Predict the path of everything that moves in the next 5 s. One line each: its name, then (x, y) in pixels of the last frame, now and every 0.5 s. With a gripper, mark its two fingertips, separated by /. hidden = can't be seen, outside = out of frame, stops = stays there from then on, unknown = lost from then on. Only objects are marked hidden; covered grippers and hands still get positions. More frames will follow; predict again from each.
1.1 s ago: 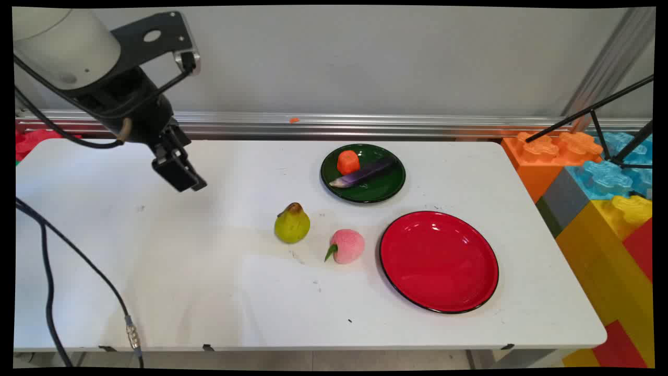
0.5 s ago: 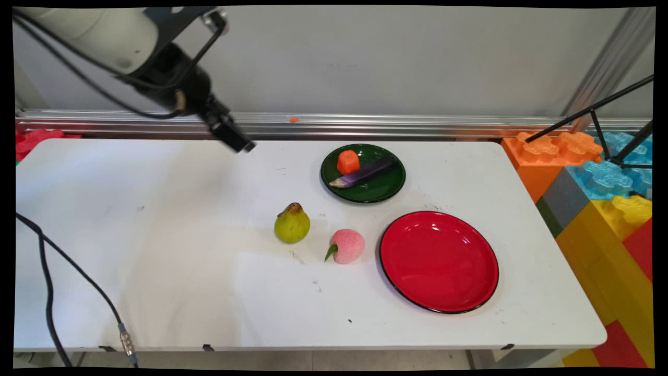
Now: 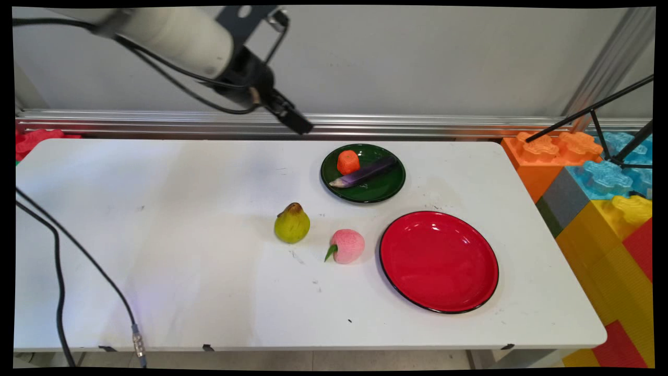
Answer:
purple eggplant: (364, 173) (364, 173) (364, 173) (364, 173) (364, 173) (364, 174) (367, 171) (372, 162) (372, 154) (356, 158) (326, 172)
robot gripper: (303, 134)/(311, 127) (341, 142)/(347, 134) (367, 153)/(364, 146) (375, 161)/(366, 152) (386, 174)/(375, 162) (389, 175)/(379, 164) (395, 171)/(386, 160) (405, 160)/(394, 151) (411, 152)/(401, 142) (396, 161)/(388, 149) (362, 182)/(358, 168)

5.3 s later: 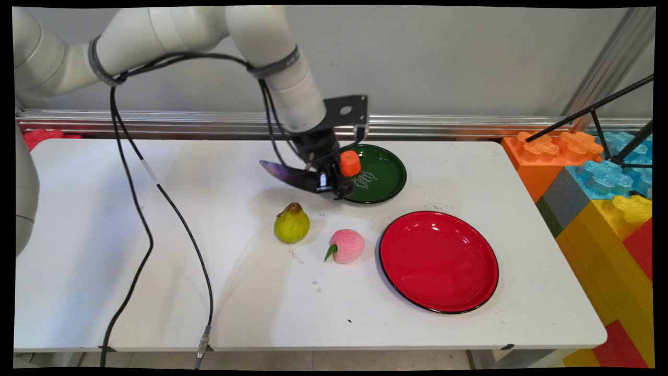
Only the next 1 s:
purple eggplant: (307, 181) (304, 192) (301, 202)
robot gripper: (339, 196)/(337, 181) (333, 208)/(332, 189) (327, 219)/(327, 198)

